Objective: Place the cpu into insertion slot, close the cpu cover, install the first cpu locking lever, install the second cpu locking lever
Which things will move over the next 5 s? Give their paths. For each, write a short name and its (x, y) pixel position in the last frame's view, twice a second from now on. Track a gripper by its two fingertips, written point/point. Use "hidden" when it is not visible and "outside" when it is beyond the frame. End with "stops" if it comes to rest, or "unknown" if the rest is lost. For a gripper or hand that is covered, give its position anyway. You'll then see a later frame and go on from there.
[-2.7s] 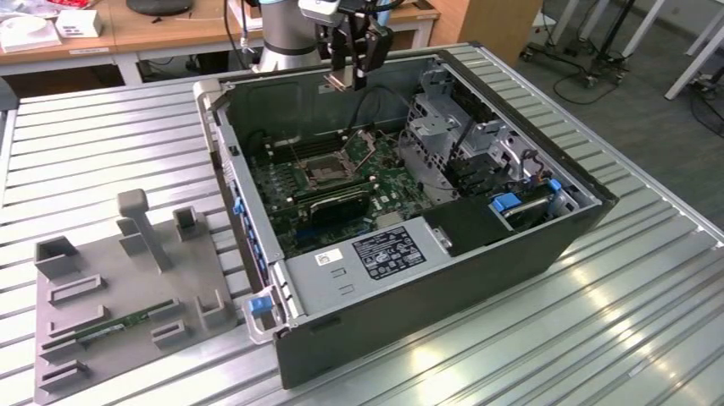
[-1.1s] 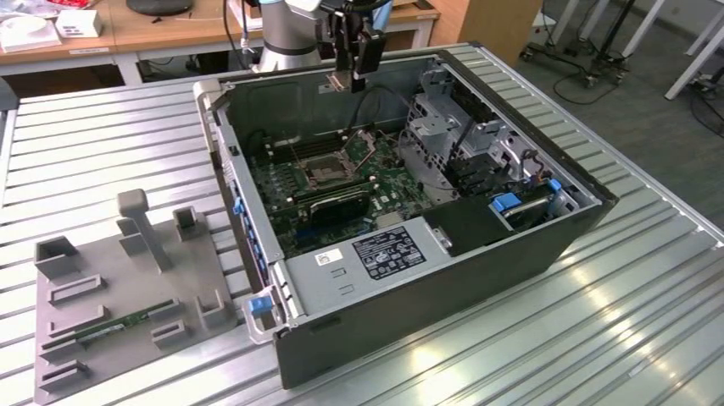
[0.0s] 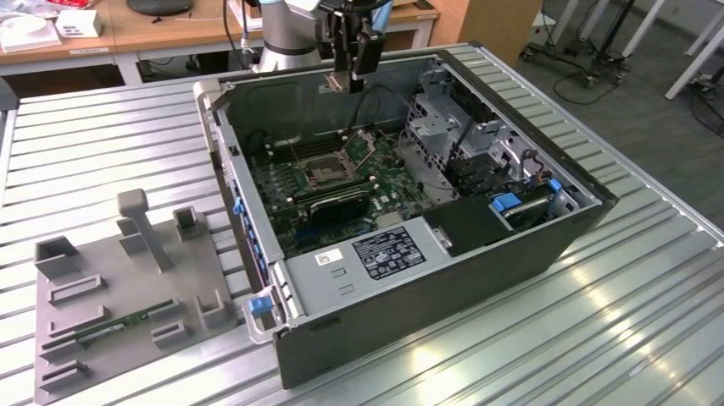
silver cpu chip: (343, 81) (343, 81) (342, 82) (342, 86) (340, 92) (339, 96) (338, 98) stops
gripper: (356, 101)/(344, 83) (355, 101)/(343, 83) (355, 103)/(343, 85) (354, 107)/(342, 89) (352, 112)/(341, 94) (351, 117)/(340, 99) (351, 118)/(340, 100) stops

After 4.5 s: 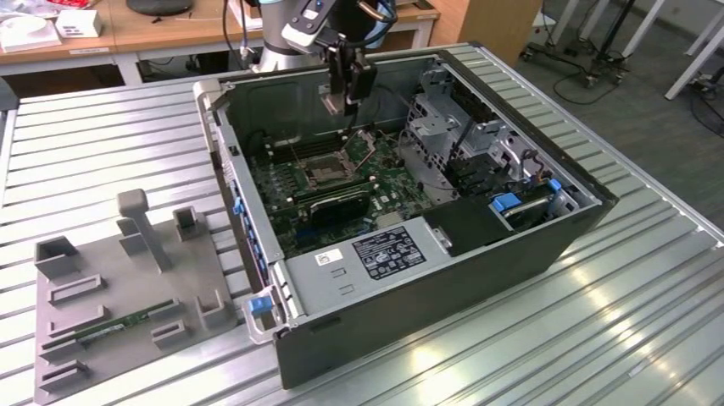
silver cpu chip: (338, 101) (338, 103) (338, 104) (338, 105) (338, 106) (338, 106) (338, 107) (338, 110) (338, 114) (337, 119) (337, 122)
gripper: (351, 122)/(339, 104) (351, 123)/(339, 105) (351, 123)/(339, 105) (350, 124)/(339, 107) (350, 126)/(339, 108) (350, 126)/(339, 108) (350, 126)/(339, 108) (350, 128)/(339, 111) (350, 132)/(339, 115) (349, 137)/(338, 119) (348, 141)/(338, 123)

